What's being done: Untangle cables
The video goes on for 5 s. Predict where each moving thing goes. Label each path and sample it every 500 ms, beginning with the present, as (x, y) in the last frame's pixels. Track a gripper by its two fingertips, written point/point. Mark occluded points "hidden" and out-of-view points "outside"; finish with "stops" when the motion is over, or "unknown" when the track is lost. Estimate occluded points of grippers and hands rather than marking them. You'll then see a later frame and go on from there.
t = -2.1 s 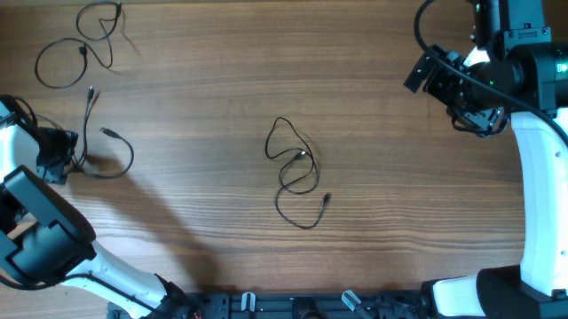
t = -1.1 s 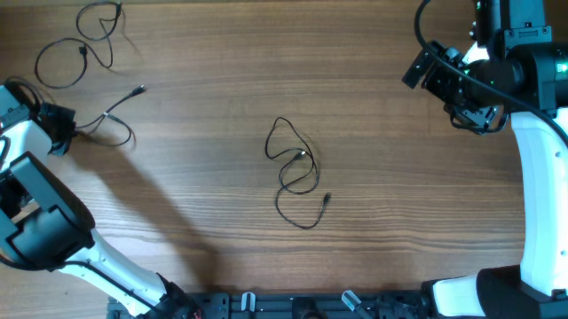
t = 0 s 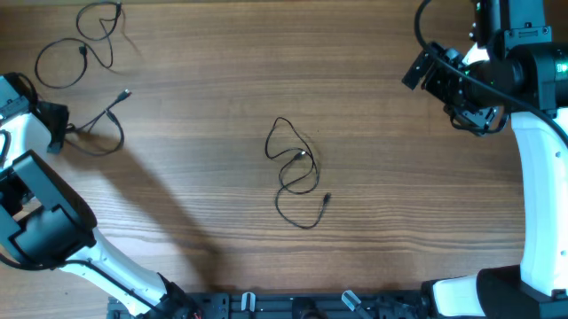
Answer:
thin black cable: (296, 172) (296, 172) (296, 172) (296, 172) (296, 172) (296, 172) (297, 164) (298, 156) stops
robot's left gripper: (55, 136)/(59, 120) (50, 124)/(62, 82) (235, 151)/(269, 130) (245, 135)/(280, 124) (253, 129)/(284, 127) (257, 133)/(279, 134) (265, 135)/(265, 135) (249, 70)/(253, 70) (259, 110)/(288, 110) (265, 114)/(285, 115) (271, 119)/(271, 119)
robot's right gripper: (406, 79)/(450, 111) (406, 80)/(451, 111) (398, 94)/(448, 115) (392, 95)/(441, 115) (391, 95)/(440, 115) (391, 95)/(440, 115) (391, 95)/(440, 115) (391, 95)/(440, 115) stops

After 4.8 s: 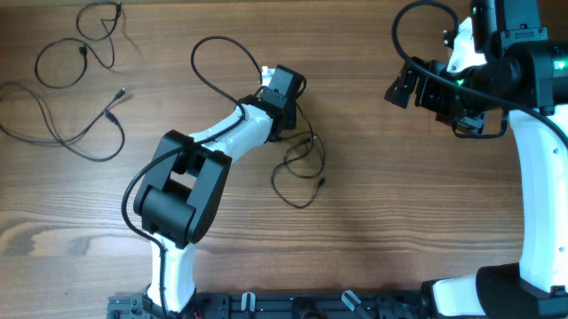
thin black cable: (298, 153) (298, 153) (298, 153) (298, 153) (292, 175) (231, 144) (115, 182) (100, 202) (100, 201) (94, 197) (66, 191)
robot's left gripper: (276, 113)/(276, 113) (260, 86)/(260, 86) (268, 130)/(287, 125) (269, 141)/(284, 134) (271, 151)/(271, 151) (203, 118)/(203, 118) (54, 160)/(54, 160) (28, 178)/(32, 162) (41, 199)/(47, 172) (54, 167)/(54, 167) outside

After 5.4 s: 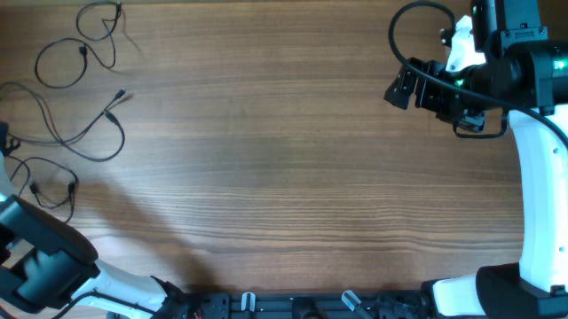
thin black cable: (43, 186) (46, 198) stops
robot's left gripper: outside outside (113, 123)/(123, 80) (180, 148)/(216, 123) (160, 236)/(207, 232) (155, 270)/(204, 277) stops
robot's right gripper: (387, 96)/(436, 112) (387, 97)/(436, 114) (385, 104)/(434, 121) (411, 137)/(464, 151) (418, 206)/(467, 219) (417, 204)/(466, 218) (418, 203)/(467, 218) (417, 180)/(470, 179) (389, 179)/(439, 157) (392, 167)/(441, 154) (403, 165)/(452, 160)

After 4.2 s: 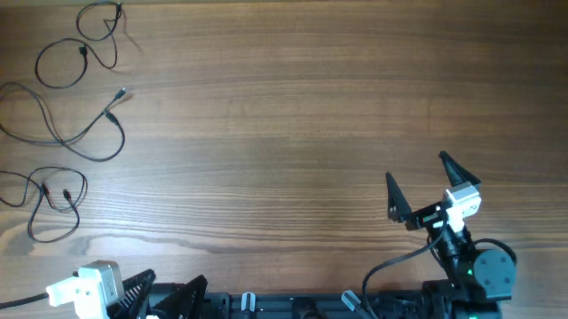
robot's left gripper: (156, 270)/(204, 277) (156, 270)/(204, 277) (156, 270)/(204, 276) (156, 270)/(204, 277) (156, 270)/(204, 276) (154, 250)/(204, 259) (174, 181)/(220, 197) (178, 166)/(222, 181) (175, 161)/(219, 174) (159, 169)/(203, 170) (149, 170)/(197, 170)
robot's right gripper: (389, 172)/(440, 153) (394, 169)/(442, 158) (406, 164)/(455, 160) stops

